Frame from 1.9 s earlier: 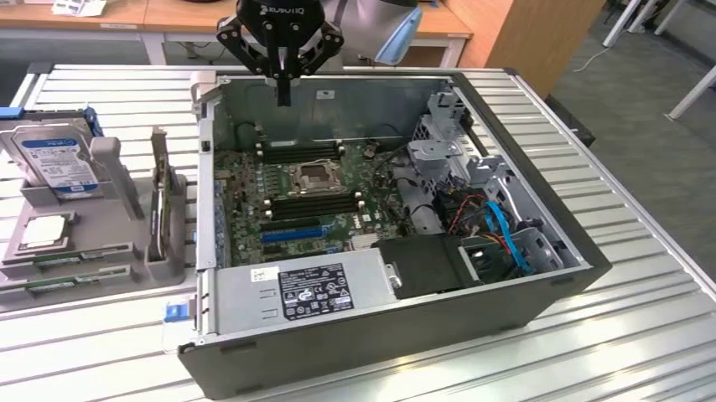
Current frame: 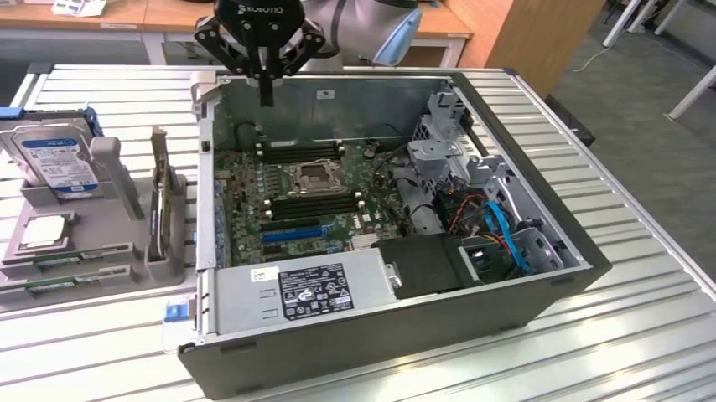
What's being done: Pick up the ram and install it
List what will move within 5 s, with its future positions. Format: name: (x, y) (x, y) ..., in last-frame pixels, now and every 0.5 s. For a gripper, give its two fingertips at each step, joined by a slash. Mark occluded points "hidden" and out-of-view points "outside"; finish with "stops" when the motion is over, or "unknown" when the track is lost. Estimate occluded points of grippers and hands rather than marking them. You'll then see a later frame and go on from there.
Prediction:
gripper: (268, 106)/(268, 106) (263, 107)/(263, 107) (257, 107)/(256, 107) (248, 108)/(248, 108) (239, 108)/(238, 108) (230, 109)/(230, 109) (221, 109)/(221, 109) (212, 110)/(212, 110) (203, 111)/(203, 111) (194, 112)/(193, 112) (184, 112)/(184, 112)

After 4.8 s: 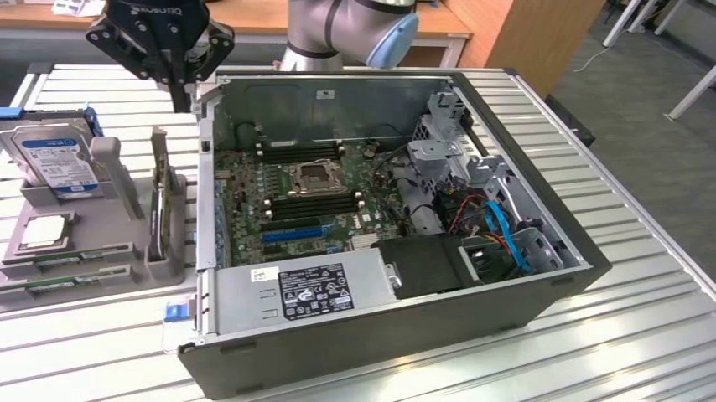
gripper: (188, 112)/(188, 112) (179, 113)/(179, 113) (169, 114)/(169, 114) (159, 115)/(159, 115) (149, 115)/(149, 115) (138, 116)/(137, 116) (127, 117)/(127, 117) (117, 117)/(117, 117) (113, 117)/(113, 117) (106, 118)/(106, 117) (96, 118)/(96, 118)

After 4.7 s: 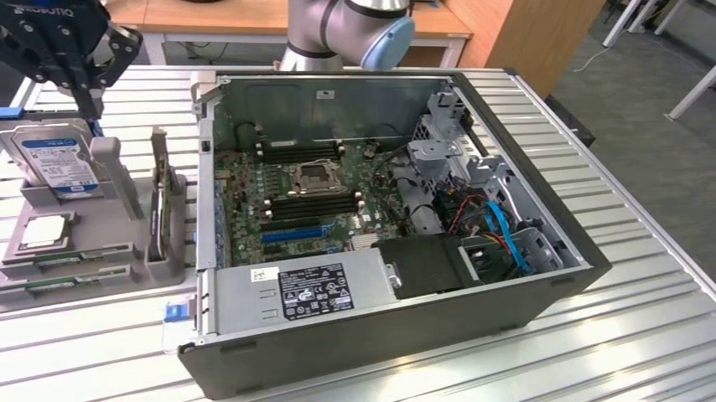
gripper: (102, 118)/(102, 118) (92, 118)/(92, 118) (81, 118)/(80, 118) (68, 119)/(68, 119) (54, 119)/(54, 119) (45, 120)/(45, 120) (45, 120)/(44, 119) (44, 120)/(43, 120) (39, 120)/(39, 120) stops

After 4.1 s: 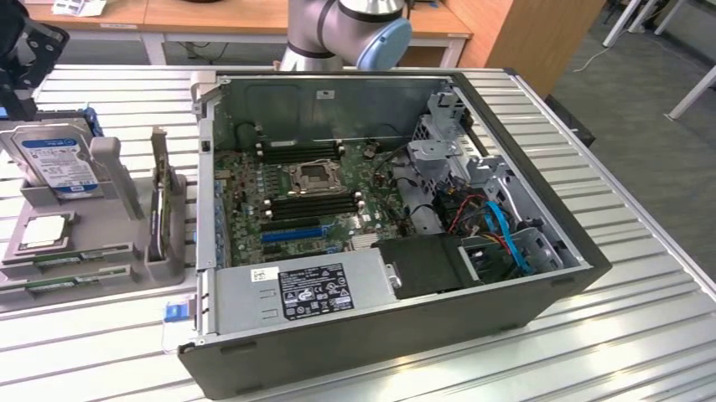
gripper: (38, 120)/(37, 120) (35, 120)/(35, 120) (35, 120)/(34, 120) (34, 120)/(34, 120) (34, 120)/(34, 120) (34, 120)/(34, 120) (33, 123)/(33, 123) (31, 126)/(31, 126) (29, 130)/(29, 130) (27, 135)/(27, 135) (25, 139)/(25, 139)

